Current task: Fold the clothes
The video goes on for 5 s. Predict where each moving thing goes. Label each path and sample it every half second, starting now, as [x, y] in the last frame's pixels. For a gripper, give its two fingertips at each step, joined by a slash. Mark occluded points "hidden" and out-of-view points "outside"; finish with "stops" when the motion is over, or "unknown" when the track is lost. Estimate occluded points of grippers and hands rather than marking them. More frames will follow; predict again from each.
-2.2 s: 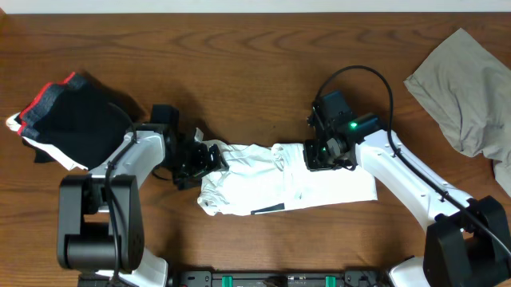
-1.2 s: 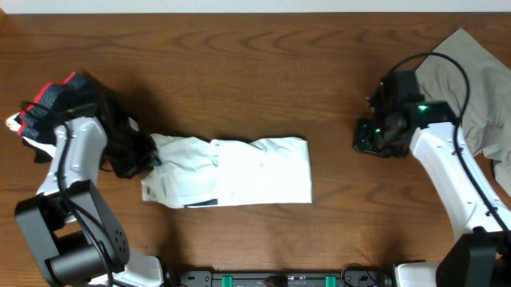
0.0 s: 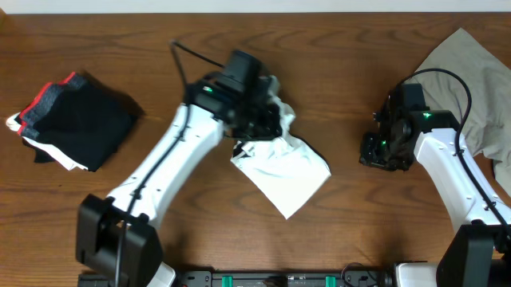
white T-shirt with black lettering: [279, 158] [284, 166] [285, 169] [286, 173] [288, 176] [290, 176] [291, 175] stops
robot's left gripper: [280, 133]/[283, 133] [285, 159]/[288, 160] [292, 167]/[294, 168] [291, 168]/[296, 169] [303, 184]/[314, 188] [294, 185]/[309, 191] [238, 122]/[257, 123] [233, 120]/[253, 120] [249, 128]/[269, 128] [250, 132]/[271, 133] [246, 136]/[272, 138]
robot's right gripper: [361, 160]/[368, 162] [351, 174]/[358, 175] [328, 181]/[335, 181] [320, 183]/[326, 184] [317, 182]/[322, 183] [317, 183]/[323, 184] [340, 154]/[349, 156] [314, 167]/[323, 167] [320, 164]/[331, 163] [330, 173]/[341, 173] [333, 148]/[351, 147]

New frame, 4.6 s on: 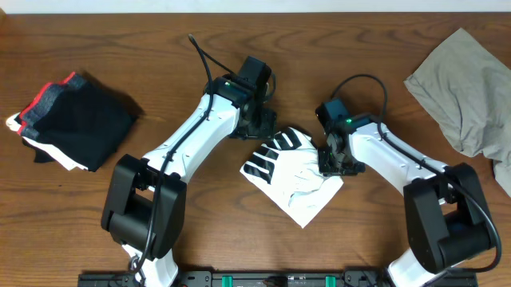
white T-shirt with black lettering: [293, 175] [295, 175] [297, 176] [296, 177] [295, 177] [295, 177] [295, 177] [294, 178] [305, 186] [313, 185] [319, 182]
robot's left gripper: [249, 131]/[272, 133] [245, 141]/[272, 143] [244, 178]/[268, 183] [236, 153]/[259, 159] [252, 123]/[275, 131] [261, 133]/[282, 143] [261, 135]/[282, 145] [260, 136]/[282, 146] [261, 138]/[283, 149] [258, 144]/[280, 155] [257, 147]/[278, 157]
robot's right gripper: [329, 171]/[341, 171] [332, 145]/[352, 143] [326, 132]/[348, 129] [315, 158]/[333, 156] [292, 178]/[306, 177] [289, 173]/[301, 173] [288, 177]/[297, 179] [289, 182]/[289, 182] [314, 207]/[314, 207] [335, 197]/[336, 197] [353, 189]/[357, 189]

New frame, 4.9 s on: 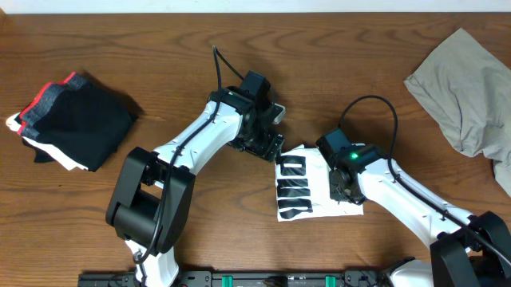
white T-shirt with black lettering: [319, 183] [319, 182] [318, 182] [319, 182] [321, 181] [322, 181] [325, 180] [329, 178] stops
robot's left gripper: [257, 146]/[279, 156] [264, 126]/[286, 138] [280, 135]/[301, 149] [284, 142]/[305, 156] [282, 149]/[302, 162] [283, 153]/[301, 165] [283, 154]/[300, 166] [273, 154]/[289, 164] [279, 140]/[297, 150] [300, 171]/[316, 182] [295, 171]/[311, 178]
robot's right gripper: [352, 191]/[355, 191] [336, 170]/[345, 170] [323, 206]/[335, 206] [319, 210]/[331, 210] [323, 208]/[327, 208] [342, 211]/[342, 211] [354, 200]/[357, 201] [369, 173]/[378, 176] [349, 160]/[354, 160] [326, 181]/[330, 181] [338, 175]/[344, 176]

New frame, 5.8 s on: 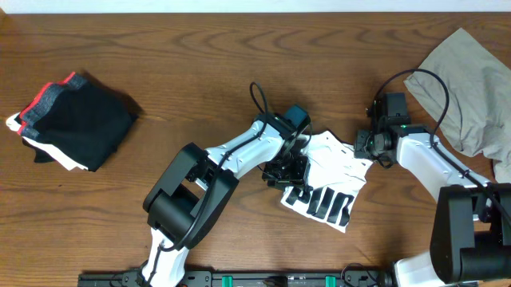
white T-shirt with black lettering: [327, 179] [327, 177] [327, 177] [327, 177] [327, 177] [315, 169] [280, 146] [201, 123] [130, 101] [88, 96] [69, 106]
robot's left gripper: [290, 190]/[307, 191] [280, 158]/[314, 163] [285, 147]/[315, 157] [305, 154]/[328, 164] [310, 150]/[332, 161] [320, 159]/[323, 160] [290, 143]/[291, 143] [172, 97]/[174, 97] [103, 84]/[105, 83] [45, 83]/[47, 82] [18, 104]/[36, 93]
robot's right gripper: [357, 146]/[372, 148] [362, 135]/[379, 136] [366, 148]/[383, 150] [366, 149]/[382, 150] [367, 152]/[382, 154] [367, 154]/[382, 155] [367, 155]/[382, 157] stops

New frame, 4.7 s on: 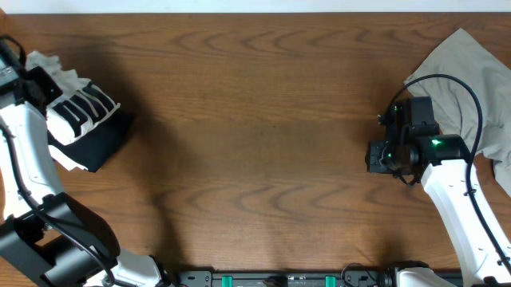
white T-shirt with black lettering: [73, 100] [64, 111] [57, 118] stops
robot's left gripper: [32, 93]/[34, 92] [8, 121]/[43, 92] [20, 115]/[50, 84] [119, 72]/[154, 60] [151, 86]/[188, 81] [142, 87]/[184, 84] [150, 126]/[193, 128] [151, 149]/[193, 152] stops
robot's right gripper: [367, 158]/[383, 159] [367, 158]/[383, 159] [363, 157]/[386, 159] [351, 126]/[389, 129] [355, 103]/[395, 104] [393, 129]/[443, 135] [395, 172]/[442, 184] [393, 174]/[437, 189] [394, 175]/[438, 190] [394, 184]/[436, 199] [390, 162]/[432, 171]

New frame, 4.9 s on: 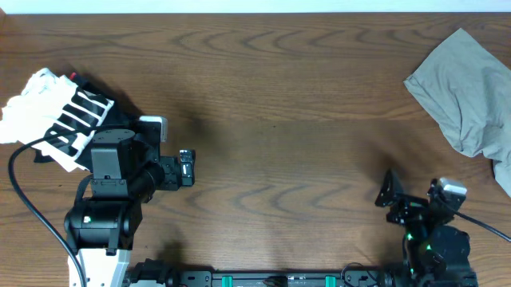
robot's left gripper: [153, 150]/[194, 152] [153, 150]/[194, 152] [153, 150]/[194, 152] [153, 150]/[194, 152] [149, 162]/[191, 163] [147, 188]/[188, 189] [149, 171]/[189, 174] [145, 158]/[188, 163] stops
robot's right gripper: [390, 169]/[432, 179] [382, 156]/[424, 162] stops

